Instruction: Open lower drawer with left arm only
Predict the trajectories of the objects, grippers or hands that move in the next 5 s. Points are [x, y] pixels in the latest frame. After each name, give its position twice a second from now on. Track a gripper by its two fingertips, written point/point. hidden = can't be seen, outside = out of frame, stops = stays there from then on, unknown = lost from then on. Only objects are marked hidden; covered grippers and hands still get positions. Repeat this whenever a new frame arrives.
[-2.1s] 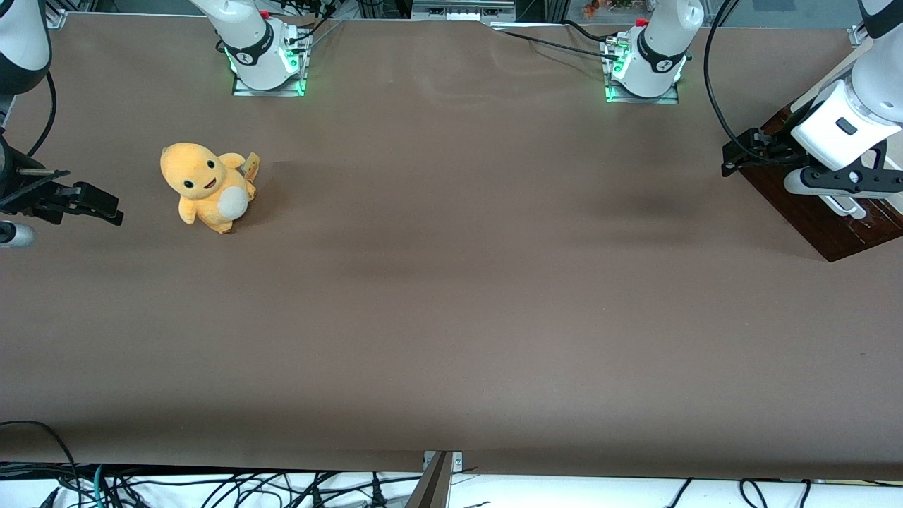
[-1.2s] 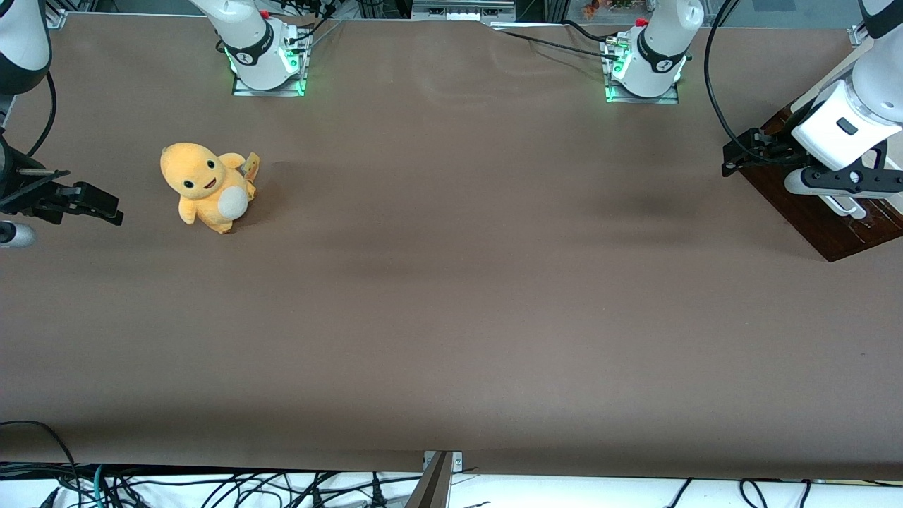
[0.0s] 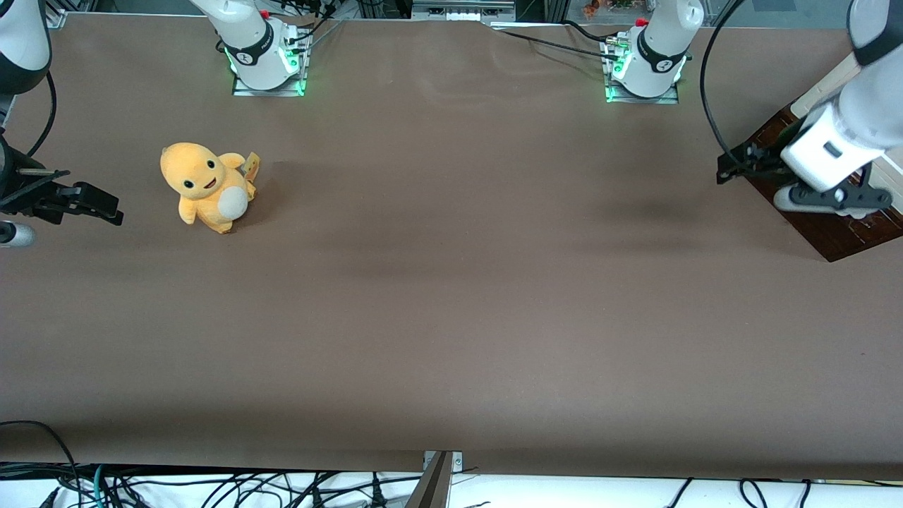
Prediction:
gripper: [719, 180]/[772, 182] [739, 203]/[795, 203] [778, 207]/[839, 195] [776, 205]/[826, 186] [777, 196]/[817, 178] [785, 190]/[822, 173] [794, 181]/[819, 167] [799, 183]/[820, 171] [807, 183]/[826, 172] [815, 178]/[822, 174] [815, 179]/[822, 175]

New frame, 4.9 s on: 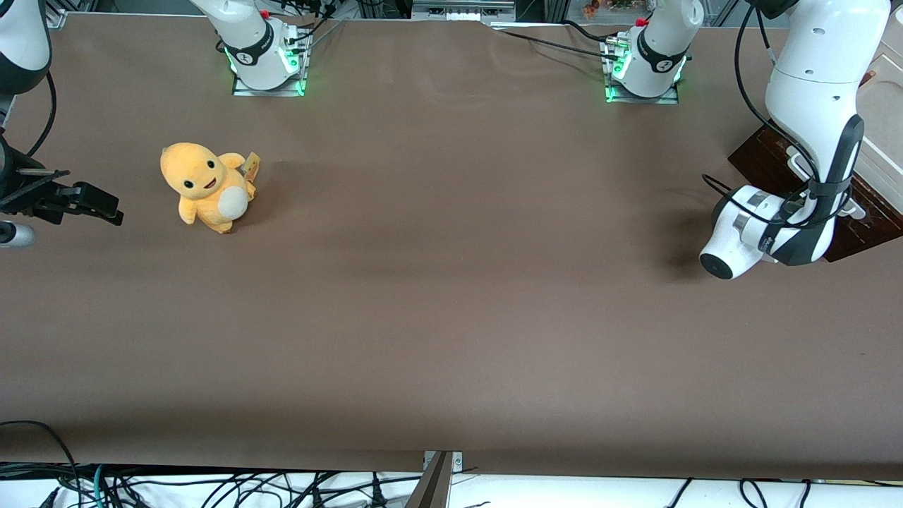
dark wooden lower drawer with white handle: [851, 174] [847, 176] [840, 181] [835, 184] [828, 188] [825, 190] stops
gripper: [815, 178]/[822, 175] [810, 182]/[817, 178] [805, 190]/[811, 186] [799, 195]/[805, 191] [790, 198]/[796, 195] [789, 199]/[795, 196] [786, 200]/[789, 198] [779, 204]/[795, 196] [764, 209]/[795, 193] [739, 210]/[778, 191] [719, 211]/[772, 199]

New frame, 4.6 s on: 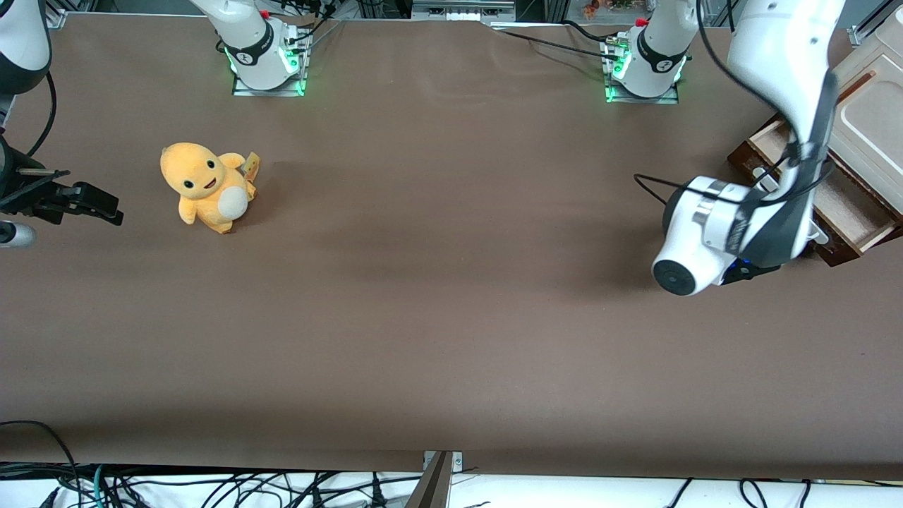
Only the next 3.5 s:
gripper: [734, 211]/[777, 193] [715, 210]/[770, 199] [718, 198]/[774, 196] [706, 215]/[763, 224] [716, 200]/[772, 207] [729, 193]/[787, 199] [730, 185]/[789, 191] [733, 187]/[791, 193]

